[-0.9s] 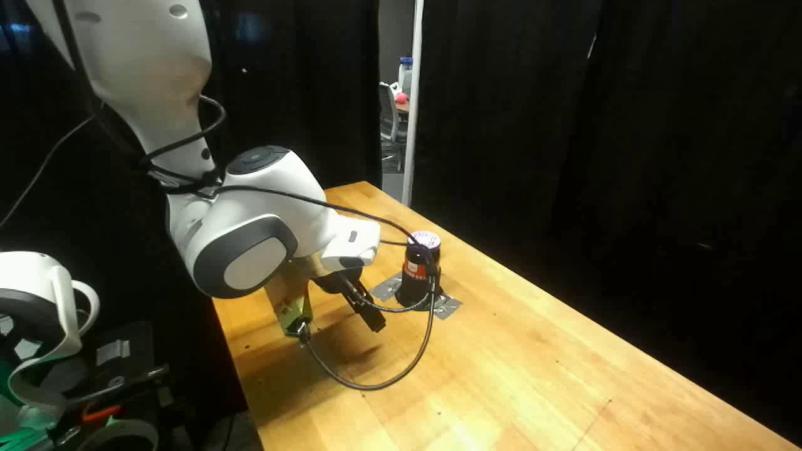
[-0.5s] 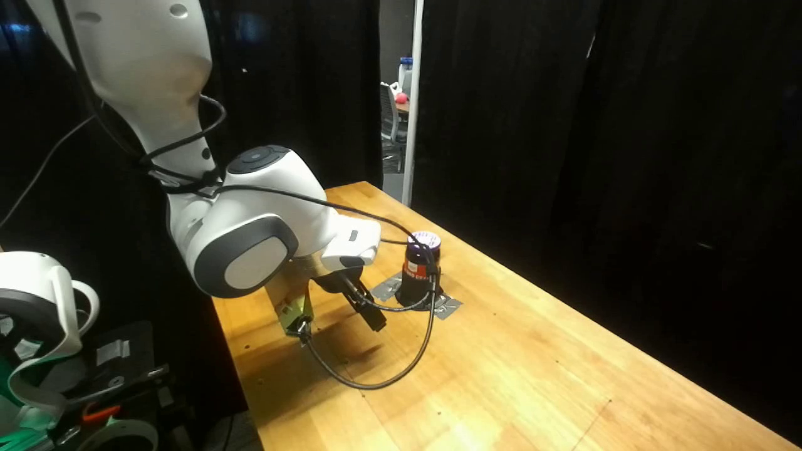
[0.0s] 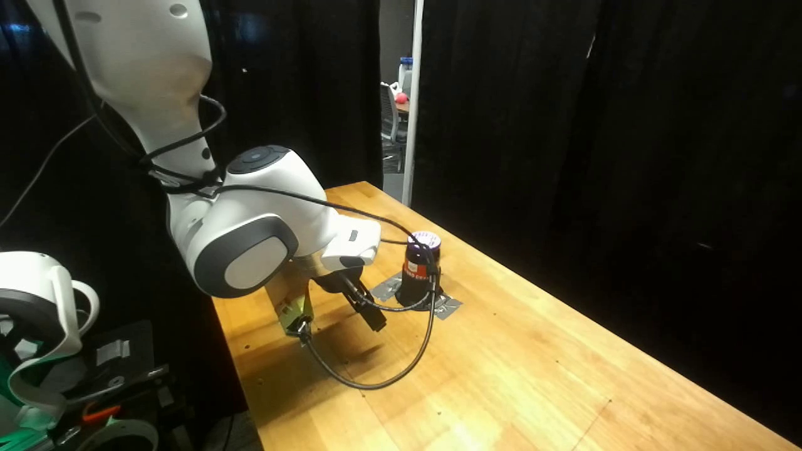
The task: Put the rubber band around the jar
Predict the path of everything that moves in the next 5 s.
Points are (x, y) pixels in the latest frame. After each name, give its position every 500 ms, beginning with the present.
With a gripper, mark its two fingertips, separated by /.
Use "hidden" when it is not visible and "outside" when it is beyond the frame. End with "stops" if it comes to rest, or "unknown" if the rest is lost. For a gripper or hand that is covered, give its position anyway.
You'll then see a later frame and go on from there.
thin rubber band: (377, 324) (377, 319) (378, 264) (392, 221) (405, 178) (423, 218) (437, 236) (436, 243) (429, 249) (424, 251) (418, 254)
gripper: (378, 323)/(355, 293) (377, 319)/(353, 291) (386, 274)/(356, 250) (440, 189)/(411, 173) (420, 190)/(397, 178) (439, 229)/(414, 216) (452, 246)/(426, 231) (449, 255)/(423, 238) (441, 264)/(417, 245) (435, 263)/(410, 244) (421, 269)/(397, 249)

